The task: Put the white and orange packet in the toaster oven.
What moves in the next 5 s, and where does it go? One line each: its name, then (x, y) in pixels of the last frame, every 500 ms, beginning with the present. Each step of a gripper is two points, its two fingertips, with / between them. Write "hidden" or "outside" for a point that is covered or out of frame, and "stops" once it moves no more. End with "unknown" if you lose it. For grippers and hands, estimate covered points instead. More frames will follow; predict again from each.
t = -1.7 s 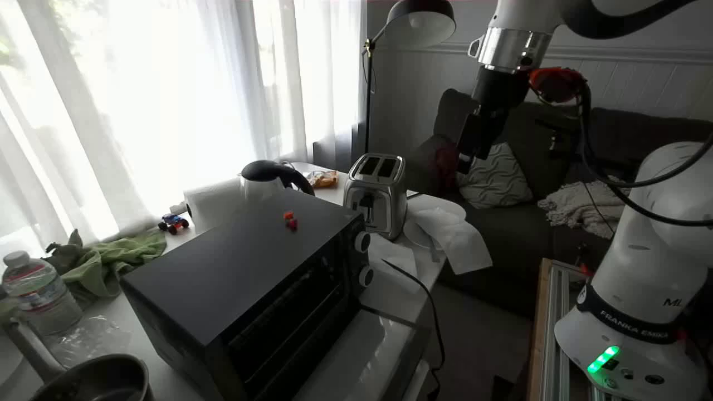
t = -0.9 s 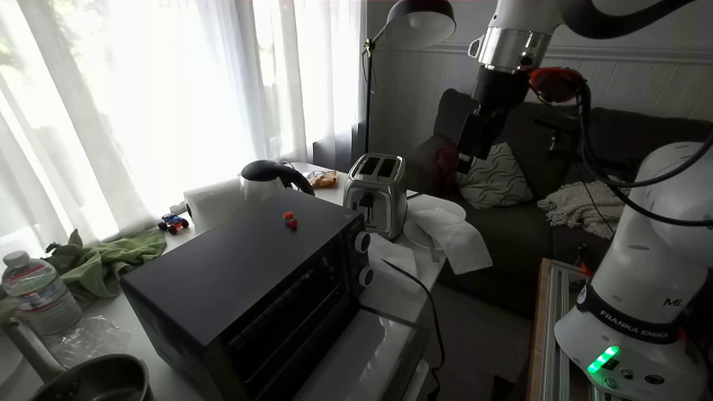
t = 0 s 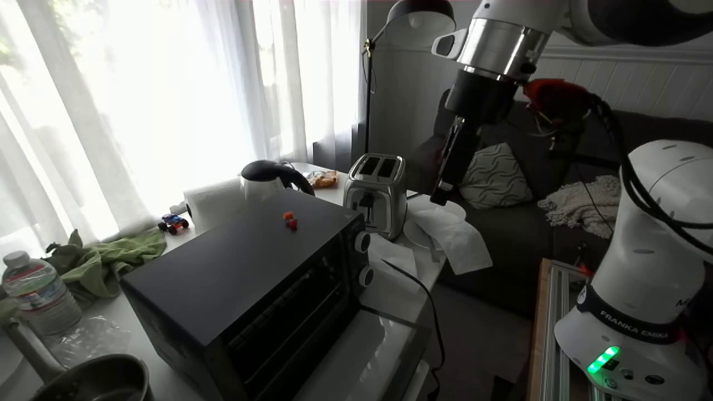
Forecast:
gripper: (440, 179)/(436, 200) (411, 199)/(418, 227) (401, 206)/(415, 237) (346, 250)/(372, 288) (303, 311)/(343, 352) (297, 328)/(344, 371) (280, 393)/outside outside outside outside outside

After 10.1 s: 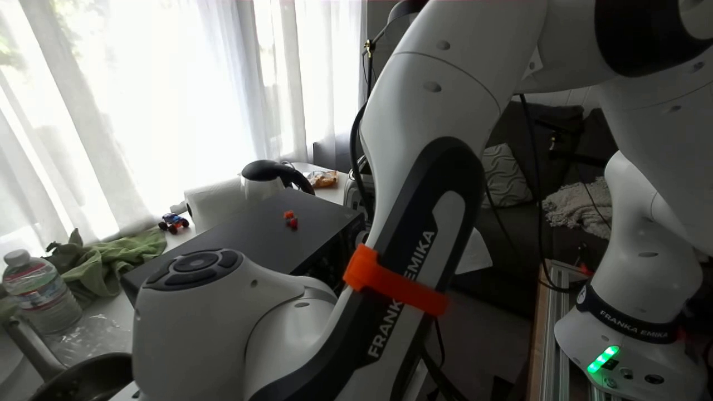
white and orange packet: hidden hidden hidden hidden hidden hidden (316, 392) (315, 387) (312, 355) (307, 327) (306, 308)
gripper: outside outside outside outside outside outside (357, 395)/(357, 397) (354, 389)/(355, 391) (349, 352)/(349, 353) (337, 328)/(337, 330) (330, 310)/(329, 311)

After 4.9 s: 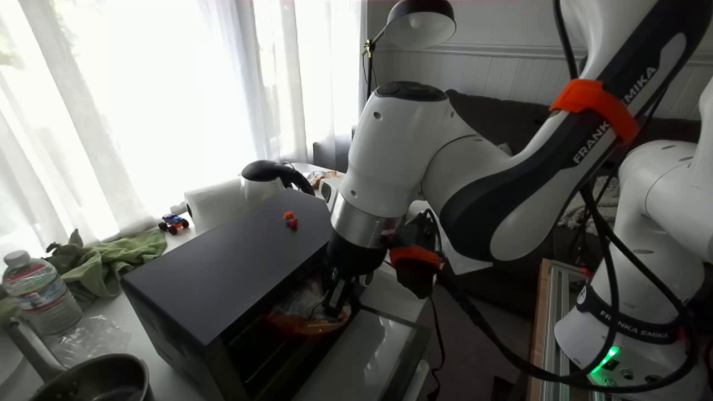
white and orange packet: (306, 310) (303, 299) (304, 300) (304, 302) (303, 303) (309, 304) (308, 301) (305, 297) (303, 294) (306, 295) (309, 296)
gripper: (331, 312)/(331, 313) (324, 298)/(323, 299) (323, 291)/(320, 298) (330, 281)/(316, 308) (342, 289)/(323, 327) (344, 304)/(335, 324) (339, 307)/(339, 307) (335, 292)/(335, 293) (332, 284)/(331, 285) (344, 292)/(335, 313) (365, 302)/(354, 348)

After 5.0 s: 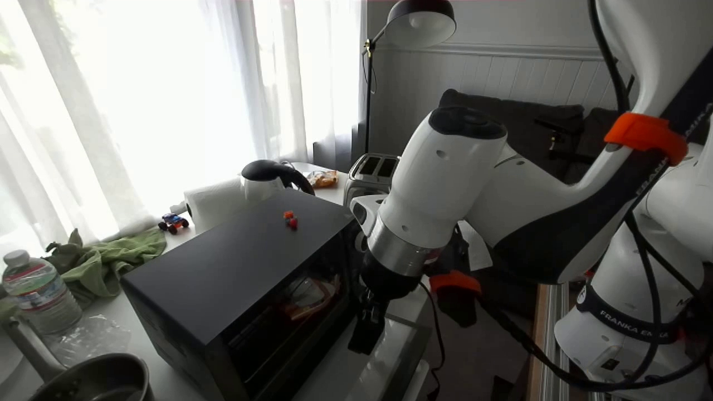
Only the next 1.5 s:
gripper: (365, 302)/(354, 348) (379, 267)/(369, 310) (402, 227)/(396, 267) (391, 198)/(383, 233)

